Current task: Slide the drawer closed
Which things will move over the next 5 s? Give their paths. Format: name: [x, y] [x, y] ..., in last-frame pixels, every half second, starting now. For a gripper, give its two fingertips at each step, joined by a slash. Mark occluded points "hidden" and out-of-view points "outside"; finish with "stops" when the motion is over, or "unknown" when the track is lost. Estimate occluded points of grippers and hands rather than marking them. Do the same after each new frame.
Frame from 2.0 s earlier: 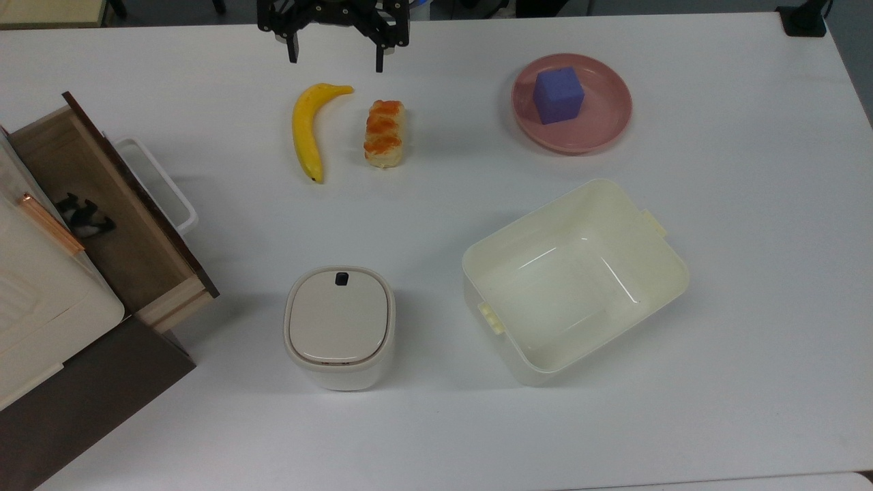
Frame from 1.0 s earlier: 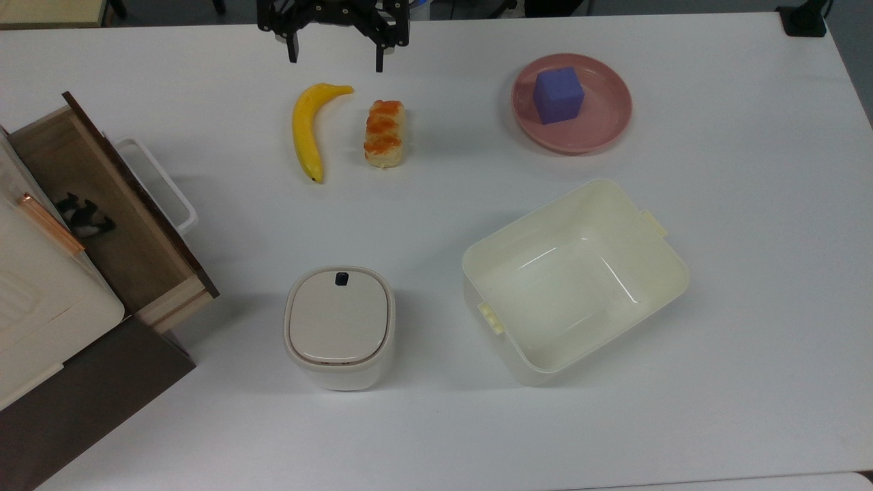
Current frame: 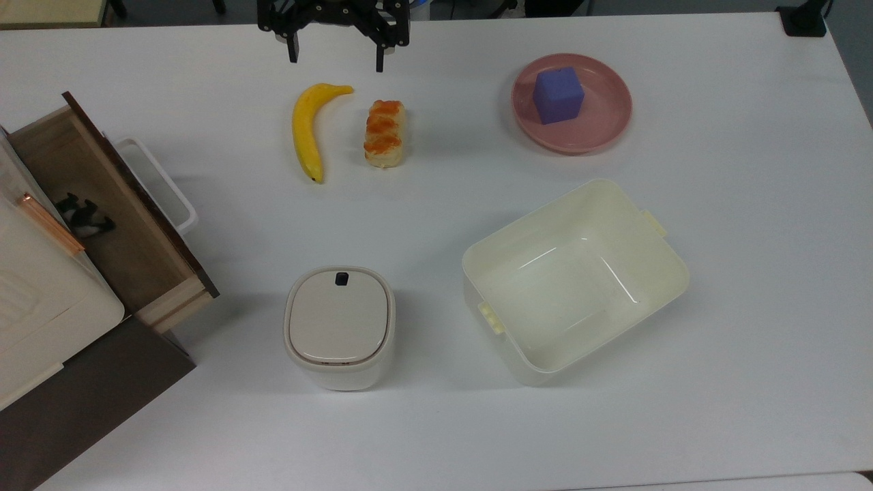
gripper: [298, 57]/[377, 65] [302, 58]/[380, 64] [316, 59]/[392, 56] [350, 60]/[367, 59] [358, 59]/[359, 59] [356, 59]/[356, 59] [325, 60]/[326, 60] [270, 82]/[271, 82] [244, 107]/[244, 107] [227, 131]/[227, 132] [204, 164]/[205, 164]

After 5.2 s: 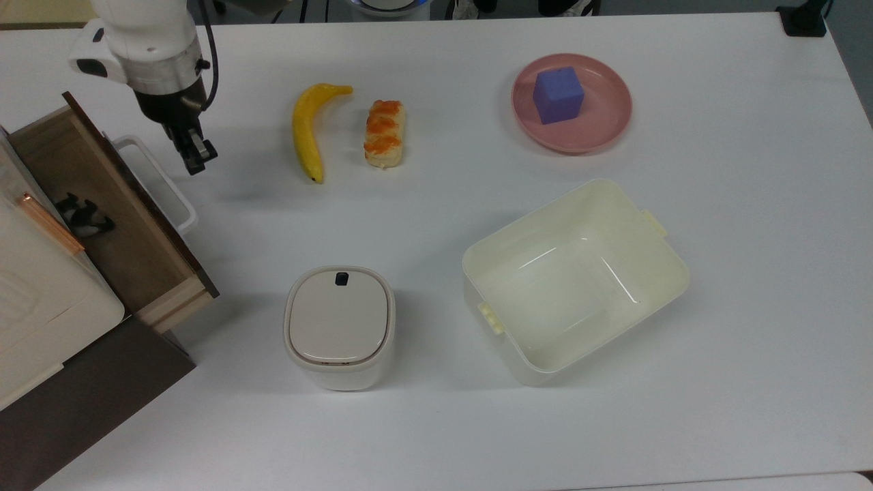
wooden drawer with white handle: [115, 214] [107, 218] [83, 232] [60, 244] [53, 248] stops
gripper: [197, 169]/[197, 169] [182, 189]/[183, 190] [143, 198]/[143, 198] [114, 205]/[115, 205] [106, 211]/[107, 212] [156, 224]/[156, 225] [263, 167]/[264, 167] [314, 102]/[322, 103] [302, 80]/[370, 87] [278, 53]/[355, 63] [285, 52]/[361, 64]

